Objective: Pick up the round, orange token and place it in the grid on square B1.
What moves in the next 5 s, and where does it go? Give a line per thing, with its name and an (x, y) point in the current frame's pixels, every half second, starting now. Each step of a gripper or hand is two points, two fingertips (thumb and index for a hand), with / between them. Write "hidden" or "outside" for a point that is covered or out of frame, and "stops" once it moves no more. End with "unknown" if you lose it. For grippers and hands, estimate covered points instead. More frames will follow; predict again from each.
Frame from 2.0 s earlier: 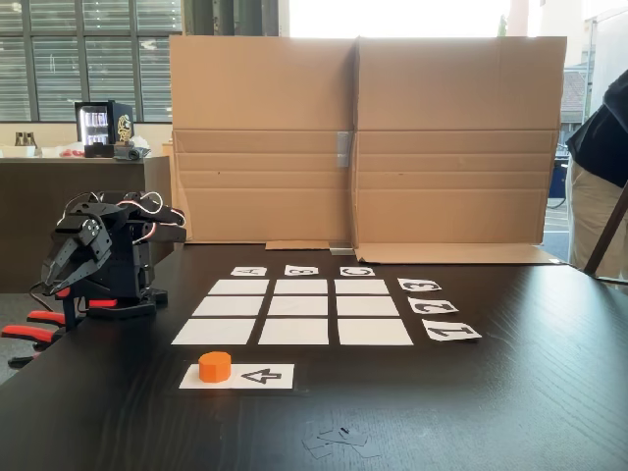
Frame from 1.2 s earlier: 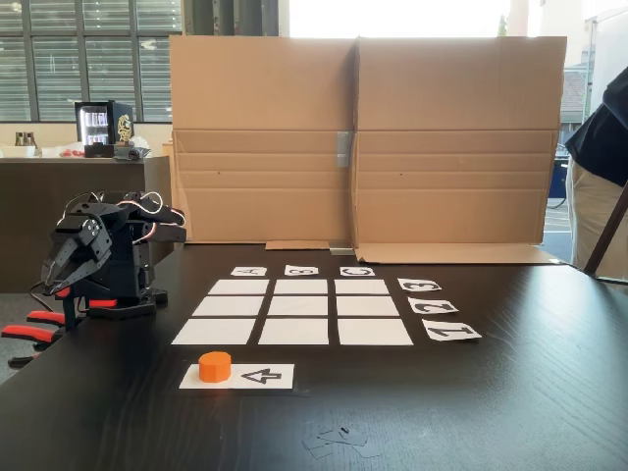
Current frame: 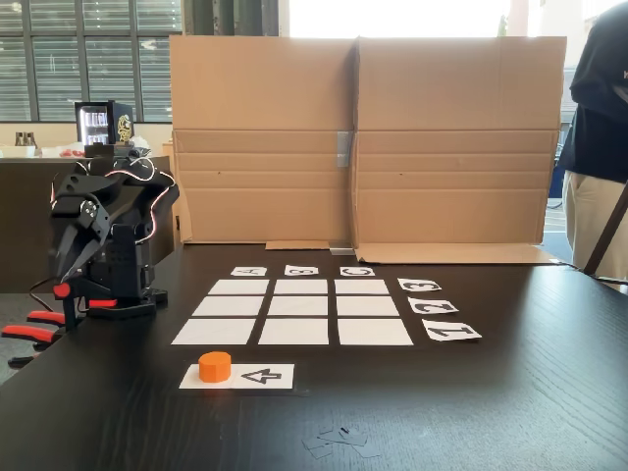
orange token: (215, 367) (215, 367) (215, 367) (215, 367) (215, 367) (215, 367) (215, 367) (203, 351) (191, 335) (186, 263) (239, 232)
black robot gripper: (61, 281)/(57, 277) (83, 278)/(80, 276) (110, 283)/(111, 281) (148, 296)/(157, 289) (175, 320)/(193, 309) (198, 349)/(231, 345) (209, 357)/(244, 354) (198, 346)/(223, 347) (188, 336)/(202, 339) (180, 265)/(195, 262) (228, 235)/(253, 230)

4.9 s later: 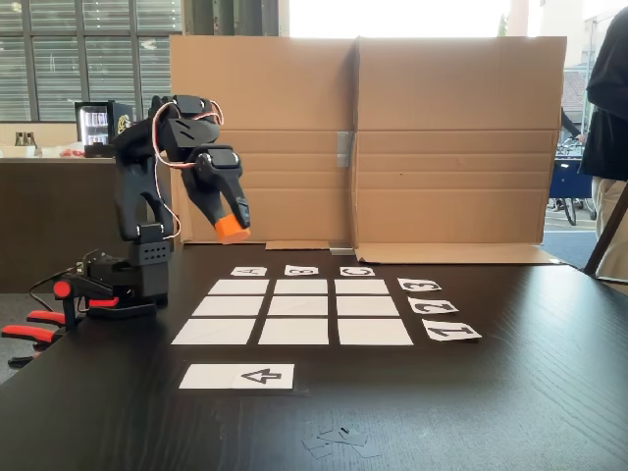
orange token: (232, 229) (270, 248) (286, 272) (286, 300) (290, 319) (294, 325) stops
black robot gripper: (221, 231)/(245, 227) (259, 252)/(285, 246) (274, 276)/(301, 271) (275, 303)/(301, 302) (279, 319)/(308, 319) (282, 326)/(332, 305) (252, 306)/(298, 251) (145, 221)/(147, 138) (74, 229)/(65, 185) (54, 281)/(50, 275) (54, 297)/(50, 293)

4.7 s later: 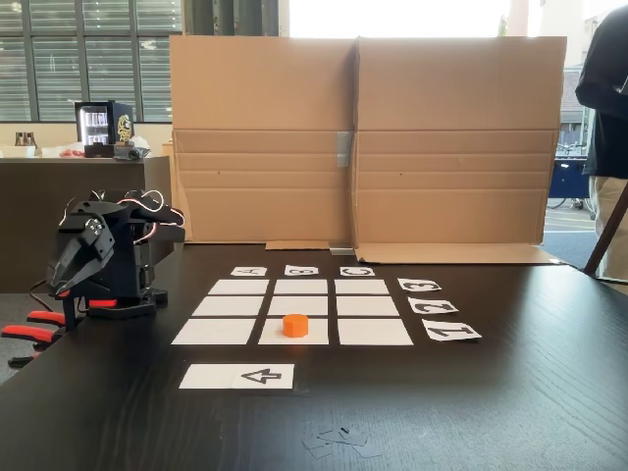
bystander's hand: outside outside (625, 94)/(626, 109) outside outside outside outside (626, 89)/(626, 99) (614, 115)/(611, 125) (604, 141)/(598, 152) (626, 137)/(622, 150)

